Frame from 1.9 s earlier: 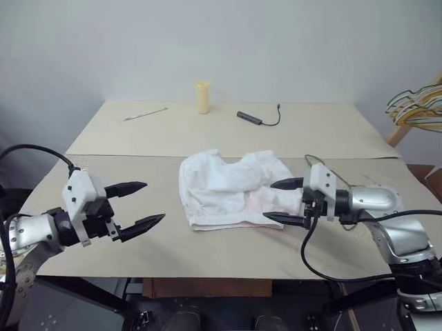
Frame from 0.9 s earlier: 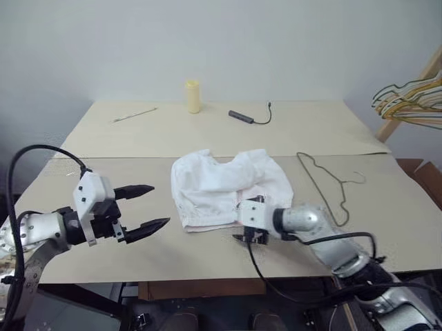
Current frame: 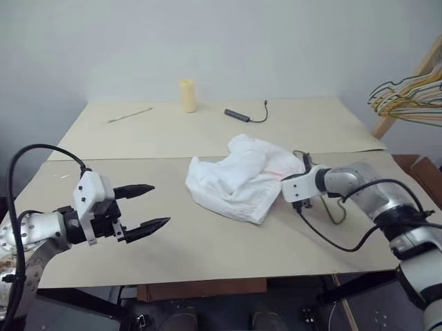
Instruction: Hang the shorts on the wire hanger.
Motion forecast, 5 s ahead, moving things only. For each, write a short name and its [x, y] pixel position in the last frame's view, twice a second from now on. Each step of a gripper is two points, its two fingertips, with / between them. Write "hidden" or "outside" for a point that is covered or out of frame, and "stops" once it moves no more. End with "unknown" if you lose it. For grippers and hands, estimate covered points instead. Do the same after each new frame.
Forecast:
white shorts: [245, 179] [249, 179] [252, 178] [254, 177] [259, 185] [262, 192] [260, 193] [244, 191] [225, 169] [215, 112] [214, 46]
green wire hanger: [327, 184] [325, 183] [327, 183] [328, 183] [326, 182] [323, 181] [318, 181] [307, 177] [300, 173] [297, 169] [298, 167]
left gripper: [155, 187]/[171, 218] [156, 189]/[171, 220] [159, 187]/[174, 219] [159, 187]/[175, 219] [174, 185]/[184, 216] [202, 186]/[206, 209] [218, 192]/[219, 202] [186, 198]/[186, 201] [152, 210]/[151, 214] outside outside
right gripper: [281, 179]/[281, 182] [276, 186]/[272, 208] [258, 207]/[250, 231] [262, 208]/[259, 218] [285, 218]/[285, 224] [298, 222]/[299, 230] [298, 221]/[298, 229] [290, 206]/[290, 212] [278, 161]/[278, 166] [273, 73]/[271, 77] outside

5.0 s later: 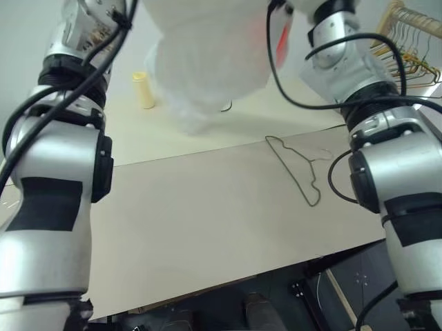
white shorts: [214, 46] [224, 114] [212, 168] [200, 189] [202, 204] [210, 216] [211, 218] [212, 219] [211, 220] [201, 224] [195, 225]
green wire hanger: [298, 167] [294, 170] [282, 170] [286, 172] [296, 174] [308, 176] [310, 175] [303, 176] [304, 175] [311, 136] [280, 140]
left gripper: outside [164, 57]/[164, 60] [160, 192]/[159, 195] [157, 249]/[157, 251] [156, 254]/[159, 265] [151, 203]/[160, 234] [185, 165]/[201, 191] [199, 164]/[216, 188] [209, 162]/[222, 187] [207, 155]/[220, 178] [206, 151]/[217, 173]
right gripper: outside [287, 107]/[285, 111] [267, 190]/[269, 197] [260, 196]/[264, 202] [271, 197]/[272, 209] [298, 181]/[290, 207] [319, 176]/[311, 198] [324, 193]/[322, 200] [336, 189]/[338, 194] [357, 148]/[355, 152] [340, 145]/[337, 149]

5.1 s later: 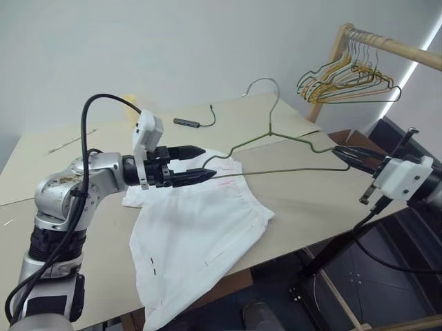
white shorts: [194, 226] [195, 226] [195, 226] [195, 226] [199, 224] [204, 222] [203, 223] [204, 222] [204, 222] [207, 221] [211, 219]
green wire hanger: [272, 143] [256, 138] [251, 138] [248, 145] [247, 163] [248, 179] [259, 181] [286, 185] [313, 190] [299, 190] [294, 182]
left gripper: [206, 151]/[217, 172] [205, 163]/[213, 184] [204, 179]/[208, 188] [202, 188]/[204, 192] [201, 196]/[202, 199] [202, 201]/[202, 204] [199, 195]/[201, 202] [192, 181]/[195, 198] [185, 168]/[189, 194] [184, 170]/[191, 198] [182, 176]/[189, 206]
right gripper: [334, 147]/[331, 151] [323, 140]/[321, 145] [319, 139]/[317, 143] [320, 143]/[317, 163] [309, 161]/[306, 197] [286, 182]/[284, 203] [290, 196]/[288, 206] [306, 212]/[305, 219] [323, 228]/[321, 232] [310, 232]/[309, 235] [306, 221]/[305, 224]

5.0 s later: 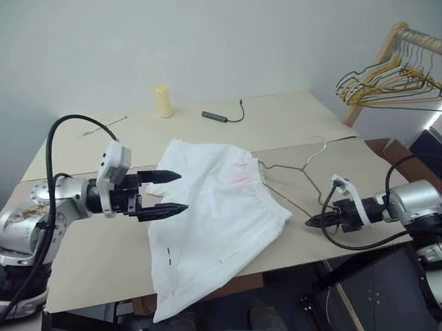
white shorts: [211, 219] [211, 219] [215, 216] [215, 216] [203, 222] [195, 229] [190, 230] [187, 229] [186, 229] [187, 229] [192, 227]
green wire hanger: [294, 182] [282, 179] [276, 172] [262, 155] [228, 153] [218, 158] [217, 159] [209, 150] [204, 141] [201, 145] [195, 153]
left gripper: [182, 176]/[189, 206] [179, 178]/[186, 208] [177, 179]/[184, 210] [170, 165]/[177, 198] [161, 132]/[164, 168] [172, 152]/[172, 186] [177, 171]/[178, 180] [171, 177]/[173, 179] [167, 176]/[169, 178] [166, 178]/[167, 181] [161, 183]/[162, 186]
right gripper: [306, 221]/[305, 224] [298, 213]/[297, 216] [291, 206]/[291, 208] [282, 188]/[281, 191] [263, 178]/[262, 181] [260, 179]/[258, 182] [260, 182]/[258, 185] [285, 177]/[277, 192] [280, 180]/[269, 196] [260, 183]/[255, 192] [249, 183]/[250, 186]

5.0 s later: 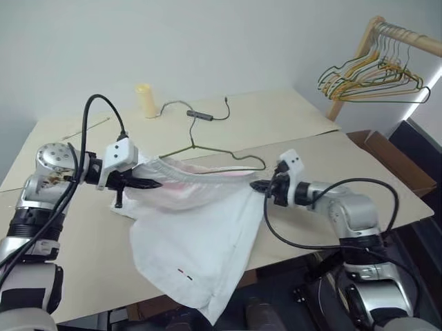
white shorts: [192, 227] [201, 224] [204, 222] [209, 216] [211, 214] [213, 213] [217, 204] [222, 206] [229, 210] [232, 213] [234, 216]
green wire hanger: [195, 153] [189, 154] [186, 165] [191, 175] [194, 162] [195, 164] [203, 151] [210, 153] [219, 158] [227, 158] [235, 159]
left gripper: [161, 183]/[162, 186] [157, 183]/[158, 186] [154, 192]/[155, 194] [158, 197]/[159, 199] [163, 187]/[164, 189] [162, 188]/[163, 190] [171, 182]/[172, 185] [175, 183]/[177, 186] [181, 183]/[183, 187] [183, 171]/[188, 183] [186, 159]/[192, 179]
right gripper: [249, 183]/[250, 186] [260, 182]/[260, 185] [264, 177]/[265, 180] [260, 160]/[261, 163] [251, 178]/[251, 181] [245, 183]/[245, 185] [241, 181]/[240, 184] [248, 169]/[245, 185] [258, 154]/[253, 186] [261, 170]/[257, 191] [263, 185]/[260, 196]

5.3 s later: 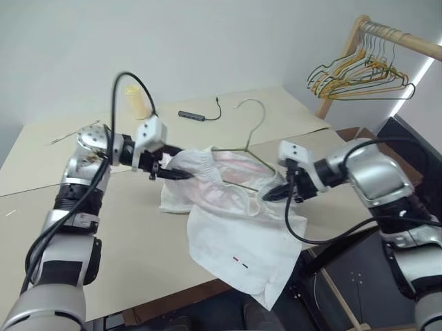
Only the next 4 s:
white shorts: [236, 218] [288, 206] [342, 185] [384, 174] [396, 185] [399, 197] [401, 202] [399, 207] [424, 222]
green wire hanger: [240, 159] [319, 154] [400, 141] [439, 122] hidden hidden hidden hidden hidden
left gripper: [187, 152]/[195, 177] [193, 113]/[203, 139] [198, 85]/[214, 111] [196, 80]/[212, 106] [196, 81]/[212, 108] [196, 84]/[211, 113] [199, 88]/[213, 117] [189, 98]/[207, 126] [166, 151]/[184, 180]
right gripper: [264, 194]/[262, 199] [320, 188]/[318, 192] [376, 171]/[374, 176] [415, 152]/[414, 156] [427, 161]/[426, 164] [424, 160]/[423, 163] outside [419, 32]/[439, 48] [302, 116]/[304, 141]

